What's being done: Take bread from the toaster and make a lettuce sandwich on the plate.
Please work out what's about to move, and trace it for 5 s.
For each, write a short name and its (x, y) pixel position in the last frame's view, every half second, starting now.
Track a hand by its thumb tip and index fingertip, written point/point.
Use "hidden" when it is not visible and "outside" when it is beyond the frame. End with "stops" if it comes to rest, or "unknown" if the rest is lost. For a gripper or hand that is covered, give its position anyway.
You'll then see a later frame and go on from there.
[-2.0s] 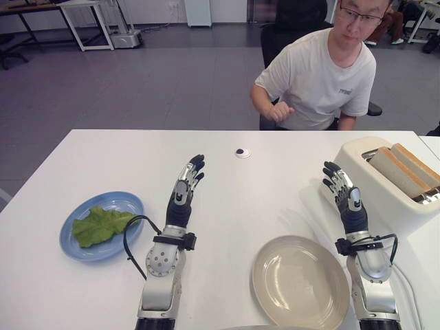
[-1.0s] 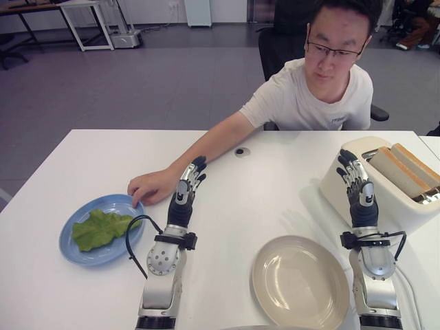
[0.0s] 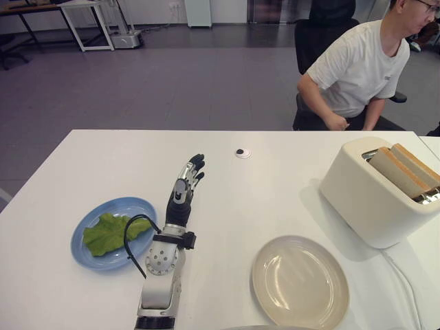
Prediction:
green lettuce leaf: (114, 233) (114, 233) (114, 233) (114, 233) (114, 233) (114, 233) (114, 233) (114, 233) (136, 229) (173, 222) (210, 216)
white bread slice: (414, 176) (415, 175) (414, 170) (425, 119) (357, 177) (326, 233) (299, 282) stops
left robot hand: (181, 180)/(201, 155) (175, 179)/(195, 153) (174, 179)/(193, 153) (176, 179)/(195, 153) (179, 179)/(198, 152) (178, 178)/(197, 152) (172, 184)/(188, 157) (131, 231)/(125, 202) (131, 241)/(123, 213) (160, 227)/(161, 202) (188, 212)/(199, 190)
right robot hand: outside (426, 179)/(434, 166) (426, 172)/(433, 156) outside (388, 160)/(375, 140) (370, 190)/(336, 175) (358, 213)/(306, 202) (376, 193)/(333, 173) (384, 184)/(345, 160) (386, 183)/(346, 160) (388, 182)/(347, 159)

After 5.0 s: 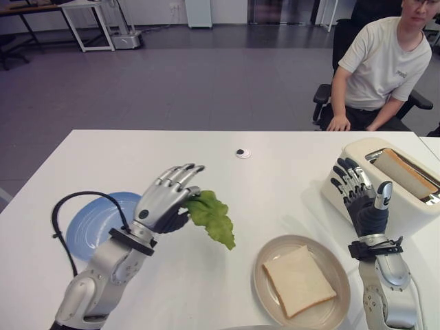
green lettuce leaf: (210, 216) (305, 275) (305, 280) stops
left robot hand: (188, 212)/(199, 190) (287, 262)/(300, 238) (298, 288)/(301, 234) (192, 196)/(216, 160) (155, 180)/(186, 147) (148, 181)/(179, 148) stops
right robot hand: (388, 182)/(347, 159) (381, 178)/(341, 155) (380, 175)/(340, 153) outside (415, 175)/(423, 157) (412, 168)/(421, 147) (407, 175)/(410, 157) (413, 167)/(411, 153) (413, 164)/(413, 152) (404, 174)/(410, 159) (404, 175)/(408, 160)
human hand on the left: (349, 126)/(343, 132) (349, 126)/(343, 132) (349, 126)/(343, 132) (350, 126)/(344, 132) (358, 129)/(351, 136) outside outside outside outside outside outside
human hand on the right: (366, 130)/(368, 135) (366, 129)/(368, 135) (366, 129)/(368, 135) (372, 125)/(370, 131) (407, 107)/(399, 121) (432, 100)/(422, 112) outside outside outside outside outside

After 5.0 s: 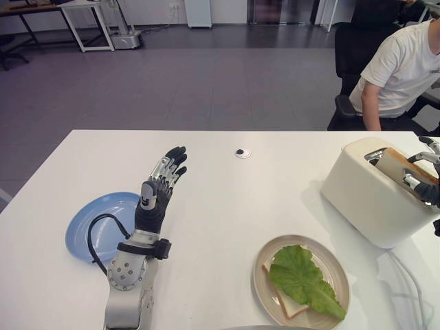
green lettuce leaf: (305, 280) (305, 280) (305, 280) (304, 281) (303, 281) (301, 277) (301, 278) (301, 278) (298, 271) (280, 235) (263, 200)
white bread slice: (299, 282) (299, 282) (299, 282) (299, 282) (299, 281) (298, 277) (299, 278) (299, 278) (296, 271) (278, 236) (261, 202)
white bread slice: (405, 179) (417, 124) (352, 213) (316, 273) (320, 284) (307, 278) (306, 287) (306, 287) (302, 279) (284, 242) (265, 205)
beige plate: (302, 283) (302, 283) (302, 283) (302, 283) (302, 283) (302, 282) (302, 282) (302, 282) (298, 275) (281, 240) (264, 204)
left robot hand: (147, 183)/(179, 147) (153, 184)/(183, 148) (153, 183)/(184, 147) (152, 184)/(183, 146) (152, 188)/(181, 148) (156, 190)/(185, 149) (165, 205)/(193, 168) (199, 274)/(222, 253) (227, 320)/(245, 312) (236, 278)/(247, 268) (246, 237)/(249, 224)
right robot hand: (404, 175)/(408, 160) outside outside (323, 254)/(309, 246) (321, 264)/(308, 254) (299, 242)/(288, 234) (303, 213)/(285, 217) (345, 278)/(334, 278) (370, 322)/(366, 318) (327, 281)/(325, 270) (284, 240)/(284, 222)

